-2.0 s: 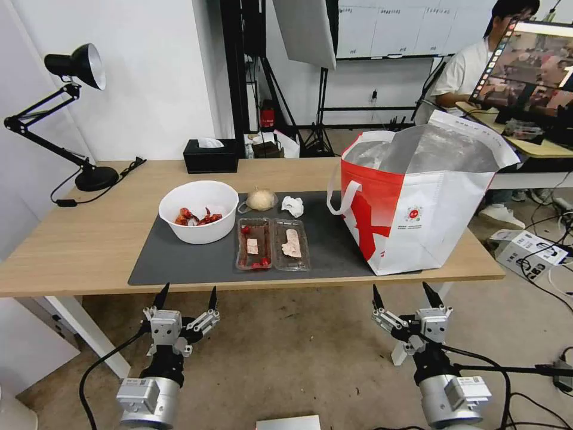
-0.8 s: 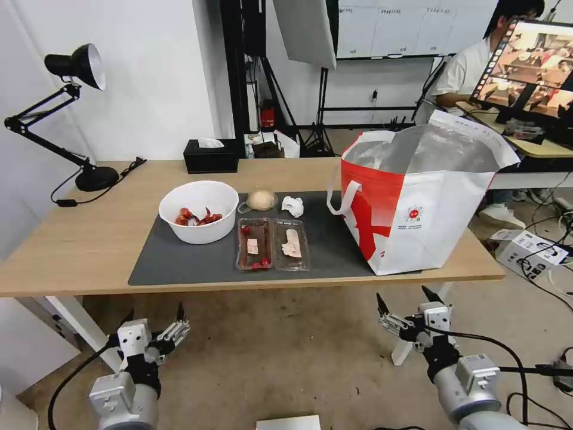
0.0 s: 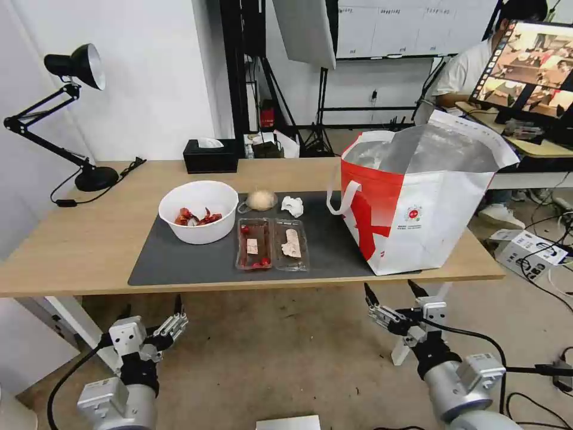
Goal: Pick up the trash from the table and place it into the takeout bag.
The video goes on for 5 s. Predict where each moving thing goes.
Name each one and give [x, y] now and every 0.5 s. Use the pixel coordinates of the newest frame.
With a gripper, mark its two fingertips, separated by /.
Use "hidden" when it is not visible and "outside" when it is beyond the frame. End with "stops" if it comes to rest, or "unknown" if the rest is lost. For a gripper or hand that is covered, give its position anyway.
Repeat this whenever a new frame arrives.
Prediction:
robot's left gripper: [129, 310]/[180, 297] [127, 308]/[179, 295] [119, 307]/[172, 295] [118, 314]/[170, 302] [116, 317]/[168, 306] [115, 316]/[168, 306] stops
robot's right gripper: [413, 284]/[369, 287] [371, 281]/[343, 267] [328, 274]/[314, 249] [307, 276]/[292, 248] [297, 277]/[283, 248] [296, 277]/[282, 248] [291, 278]/[277, 250] [290, 276]/[275, 247] [290, 273]/[276, 245] [291, 269]/[277, 240] [298, 256]/[282, 229]

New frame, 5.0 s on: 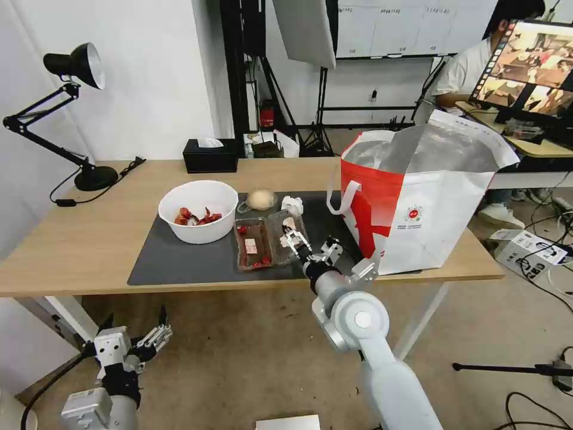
clear plastic clamshell container: [271, 240] [262, 240] [254, 240] stops
robot's left gripper: [111, 318]/[164, 307] [110, 317]/[163, 306] [110, 318]/[163, 307] [107, 317]/[161, 305] [105, 313]/[160, 302] [108, 312]/[161, 301] [109, 313]/[163, 302] [114, 310]/[166, 300] [159, 281]/[199, 277] [182, 267]/[211, 258] [199, 259]/[222, 249]
robot's right gripper: [299, 255]/[283, 228] [289, 239]/[272, 213] [261, 240]/[242, 215] [260, 248]/[240, 223] [279, 215]/[258, 204] [260, 199]/[253, 201] [249, 216]/[249, 216] [252, 227]/[252, 227] [254, 225]/[254, 225] [239, 223]/[239, 223] [247, 223]/[246, 223]

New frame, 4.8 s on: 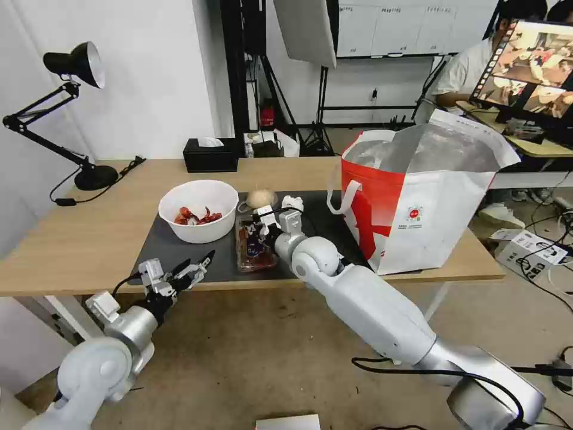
clear plastic clamshell container: [255, 245] [255, 245] [255, 245] [256, 245] [257, 245] [258, 244] [260, 242] [260, 241] [260, 236] [257, 211] [255, 179]
robot's left gripper: [190, 261]/[215, 251] [206, 256]/[228, 246] [212, 253]/[234, 244] [226, 253]/[248, 245] [233, 257]/[254, 248] [241, 257]/[258, 248] [250, 252]/[257, 249] [252, 253]/[253, 253] [250, 250]/[250, 250] [249, 241]/[249, 241] [241, 202]/[242, 202]
robot's right gripper: [244, 223]/[244, 223] [250, 224]/[249, 224] [254, 226]/[254, 226] [254, 226]/[254, 227] [255, 226]/[255, 226] [256, 226]/[256, 226] [257, 225]/[256, 225] [256, 224]/[256, 224] [274, 201]/[268, 203] [329, 212]/[306, 216] [359, 244]/[322, 254]

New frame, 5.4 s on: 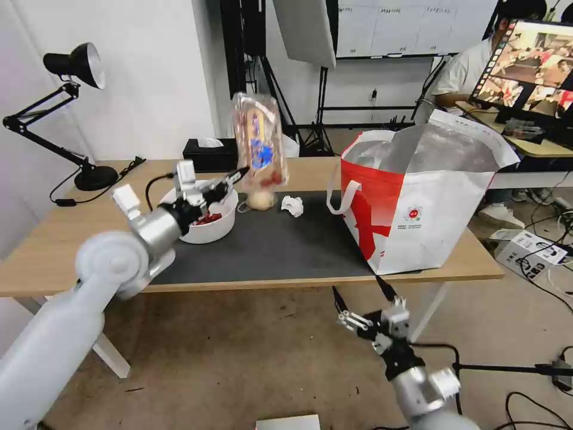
clear plastic clamshell container: [260, 142] [309, 122] [359, 102] hidden hidden hidden hidden hidden hidden hidden hidden
robot's left gripper: [248, 167]/[248, 167] [285, 130]/[286, 129] [349, 117]/[349, 117] [384, 145]/[384, 145] [385, 148]/[393, 149] [356, 139]/[385, 140] [257, 165]/[293, 177] [194, 214]/[234, 228] [166, 268]/[209, 276] [167, 286]/[209, 294] [167, 289]/[209, 297]
robot's right gripper: [377, 278]/[335, 289] [393, 291]/[350, 301] [388, 291]/[347, 300] [383, 294]/[342, 304] [382, 295]/[341, 304] [379, 293]/[338, 304] [372, 286]/[330, 296] [373, 274]/[330, 284] [393, 271]/[349, 278] [379, 284]/[339, 291] [370, 281]/[330, 291]

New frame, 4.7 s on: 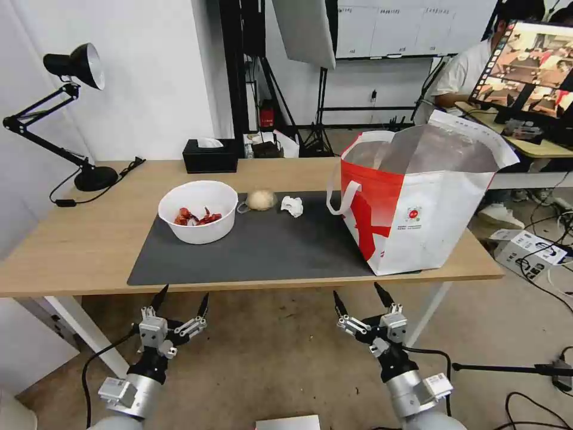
robot's left gripper: [167, 288]/[208, 295] [168, 288]/[209, 296] [168, 288]/[209, 296] [171, 288]/[212, 297] [173, 288]/[213, 297] [174, 288]/[214, 297] [175, 284]/[214, 293] [176, 282]/[215, 292] stops
robot's right gripper: [376, 285]/[336, 293] [359, 269]/[320, 282] [323, 243]/[288, 262] [301, 224]/[268, 239] [311, 200]/[278, 207] [311, 198]/[280, 203] [312, 200]/[282, 204] [313, 204]/[283, 208] [317, 205]/[287, 210] [314, 204]/[284, 209] [310, 204]/[281, 209]

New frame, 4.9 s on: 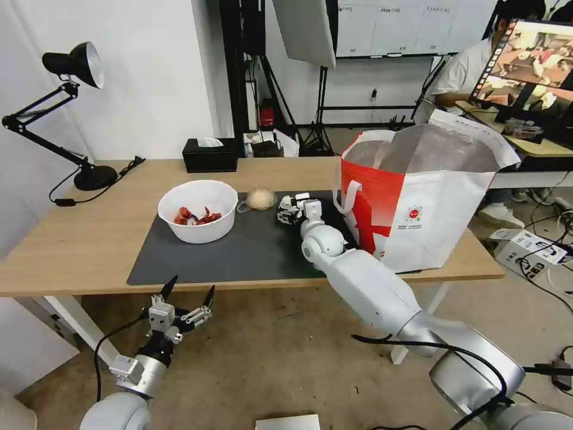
crumpled white tissue: [292, 206] [292, 206] [292, 206] [292, 206] [296, 202] [304, 183] [300, 158] [344, 119] [389, 115] hidden hidden
robot's right gripper: [310, 203]/[281, 208] [308, 203]/[279, 208] [304, 203]/[276, 207] [295, 206]/[282, 208] [295, 204]/[295, 204] [305, 184]/[305, 184] [295, 167]/[295, 167] [341, 109]/[340, 109] [395, 118]/[394, 118] [418, 123]/[394, 123] [420, 130]/[374, 131]

